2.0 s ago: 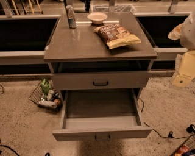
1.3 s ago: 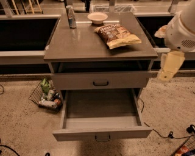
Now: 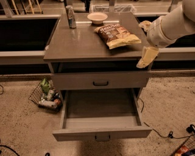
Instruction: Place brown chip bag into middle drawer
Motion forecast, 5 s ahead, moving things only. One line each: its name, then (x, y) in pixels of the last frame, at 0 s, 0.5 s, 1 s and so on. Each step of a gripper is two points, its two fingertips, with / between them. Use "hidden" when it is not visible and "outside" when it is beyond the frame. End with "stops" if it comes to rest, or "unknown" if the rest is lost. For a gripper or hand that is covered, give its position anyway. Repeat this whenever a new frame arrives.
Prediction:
brown chip bag: (117, 36) (117, 36) (117, 36) (117, 36) (117, 36) (117, 36) (116, 36) (115, 35) (113, 34) (115, 35) (112, 35)
robot gripper: (139, 25)/(139, 66) (139, 26)/(137, 65) (139, 26)/(133, 62) (137, 22)/(130, 58) (136, 20)/(127, 55) (135, 21)/(124, 53) (133, 24)/(123, 50) (127, 30)/(123, 43) (124, 34)/(123, 37) (128, 29)/(127, 34) (128, 24)/(127, 31)

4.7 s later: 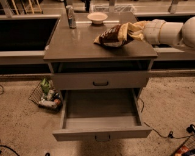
brown chip bag: (116, 36) (111, 35) (105, 35) (101, 37) (98, 44) (96, 55) (97, 76) (98, 92) (98, 93) (101, 99) (104, 103)
robot gripper: (129, 27)/(128, 33) (127, 22)/(126, 31) (124, 16)/(124, 28) (121, 14)/(121, 29) (117, 19)/(118, 34) (114, 31)/(115, 45) (112, 57)/(115, 69) (111, 76)/(113, 86) (110, 77)/(113, 88) (113, 87)/(115, 97) (114, 92)/(116, 101)

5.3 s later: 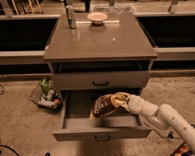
brown chip bag: (105, 105) (107, 106) (106, 106) (104, 104) (101, 102) (101, 104) stops
robot gripper: (115, 95)/(116, 102) (116, 95)/(117, 103) (114, 96)/(116, 103) (112, 95)/(113, 102) (110, 94)/(111, 100) (109, 95)/(110, 102) (110, 97)/(111, 103) (111, 99)/(112, 105) (112, 100)/(113, 106) (114, 100)/(115, 106) (114, 101)/(115, 107)

